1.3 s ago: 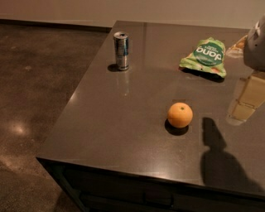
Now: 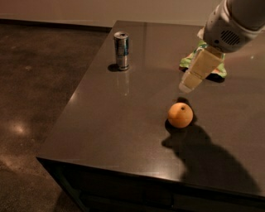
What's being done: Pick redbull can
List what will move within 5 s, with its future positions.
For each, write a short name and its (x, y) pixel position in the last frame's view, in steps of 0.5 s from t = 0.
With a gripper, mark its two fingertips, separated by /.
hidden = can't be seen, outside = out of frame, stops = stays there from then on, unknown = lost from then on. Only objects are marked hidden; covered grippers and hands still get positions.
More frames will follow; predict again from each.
blue and silver Red Bull can: (122, 51) (122, 51) (122, 51) (122, 51) (122, 51) (122, 51) (122, 51) (122, 51) (122, 51) (124, 46) (125, 38)
robot gripper: (184, 89)/(199, 35) (164, 79)/(187, 34) (146, 72)/(174, 33) (130, 65)/(159, 32) (117, 63)/(146, 32) (109, 62)/(136, 33) (106, 60)/(132, 34) (104, 58)/(128, 34) (109, 51)/(122, 40) (114, 43)/(123, 35) (116, 33)/(124, 26)

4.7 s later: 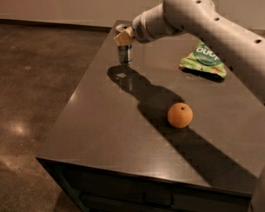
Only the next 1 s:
blue and silver Red Bull can: (124, 44) (126, 35) (127, 28)
robot gripper: (116, 41)/(123, 34) (117, 31)/(125, 24) (118, 24)/(126, 17)

